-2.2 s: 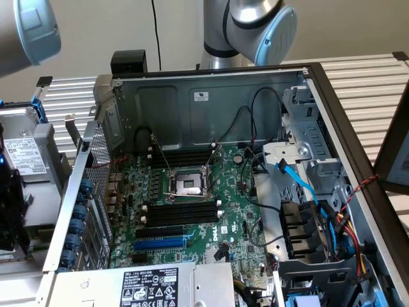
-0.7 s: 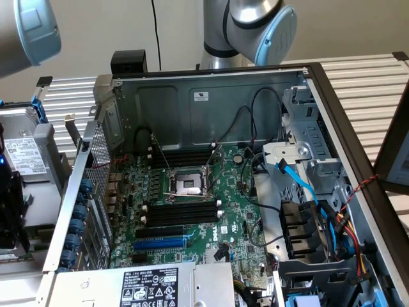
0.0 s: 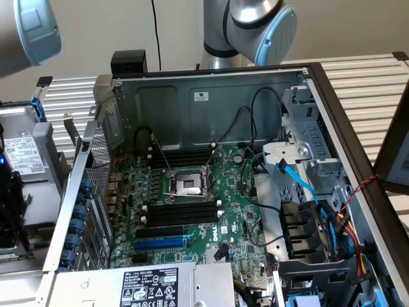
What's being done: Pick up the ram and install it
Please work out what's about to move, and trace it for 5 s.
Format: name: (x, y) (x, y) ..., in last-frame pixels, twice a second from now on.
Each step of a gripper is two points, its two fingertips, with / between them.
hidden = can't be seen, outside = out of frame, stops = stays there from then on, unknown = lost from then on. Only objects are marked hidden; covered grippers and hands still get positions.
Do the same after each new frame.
green RAM stick: (11, 253) (11, 253) (11, 253) (11, 252) (11, 252) (11, 249) (10, 242) (9, 233) (8, 220) (7, 206) (7, 193)
black two-finger gripper: (23, 252)/(25, 248) (23, 252)/(25, 248) (23, 252)/(25, 247) (23, 252)/(25, 247) (22, 251)/(24, 247) (20, 248)/(22, 244) (15, 241)/(17, 237) (8, 232)/(11, 228) outside outside outside

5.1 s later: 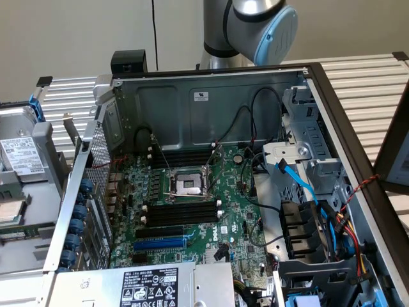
green RAM stick: (6, 191) (5, 179) (3, 167) (2, 157) (1, 148) (1, 142) (3, 138) (6, 137) (10, 136) (14, 137) (23, 136)
black two-finger gripper: outside outside outside outside outside outside outside outside outside (15, 137)/(17, 132) (25, 136)/(28, 131)

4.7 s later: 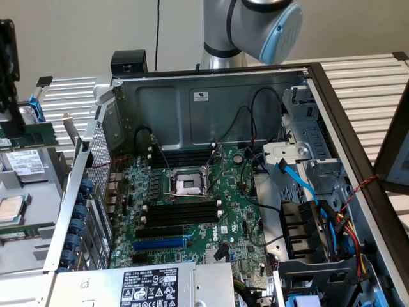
green RAM stick: (15, 138) (28, 135) (41, 135) (55, 133) (71, 132) (89, 130) (106, 128) (123, 125) (140, 122) (156, 120) (166, 118)
black two-finger gripper: (15, 137)/(17, 132) (32, 135)/(35, 131) (50, 133)/(53, 129) (68, 131)/(71, 127) (86, 129)/(88, 124) (103, 127)/(105, 122) (120, 125)/(122, 120) (137, 122)/(139, 118) (154, 120)/(155, 116) (171, 118)/(171, 114) (181, 117)/(182, 112)

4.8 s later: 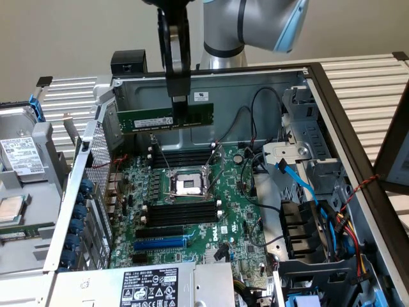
green RAM stick: (166, 118) (168, 118) (169, 118) (169, 119) (170, 121) (170, 126) (171, 132) (173, 137) (176, 142) (180, 146) (184, 149)
black two-finger gripper: (180, 117)/(181, 113) (183, 116)/(183, 112) (185, 116)/(185, 111) (185, 117)/(185, 112) (185, 119)/(185, 114) (185, 125)/(185, 120) (186, 131)/(186, 126) (186, 136)/(186, 132) (188, 142)/(188, 137) (192, 146)/(192, 141) (196, 149)/(196, 145)

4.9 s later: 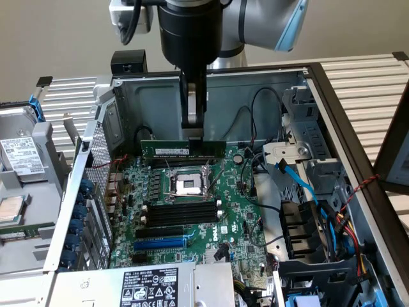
green RAM stick: (183, 149) (187, 151) (188, 153) (188, 155) (187, 158) (185, 162) (181, 168) (180, 175) (180, 181) (181, 186) (181, 191)
black two-finger gripper: (196, 149)/(196, 145) (198, 151)/(198, 147) (199, 153)/(199, 148) (199, 154)/(199, 150) (199, 157)/(199, 152) (197, 162)/(197, 157) (192, 168)/(192, 163) (191, 174)/(191, 170) (190, 181)/(190, 176) (190, 186)/(190, 182) (190, 191)/(190, 187)

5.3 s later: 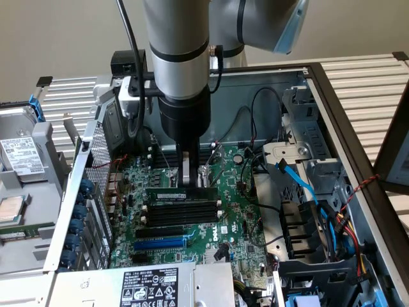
green RAM stick: (181, 194) (181, 199) (181, 202) (181, 203) stops
black two-finger gripper: (190, 194)/(190, 191) (190, 199)/(190, 195) (190, 201)/(190, 197) (190, 203)/(190, 199) stops

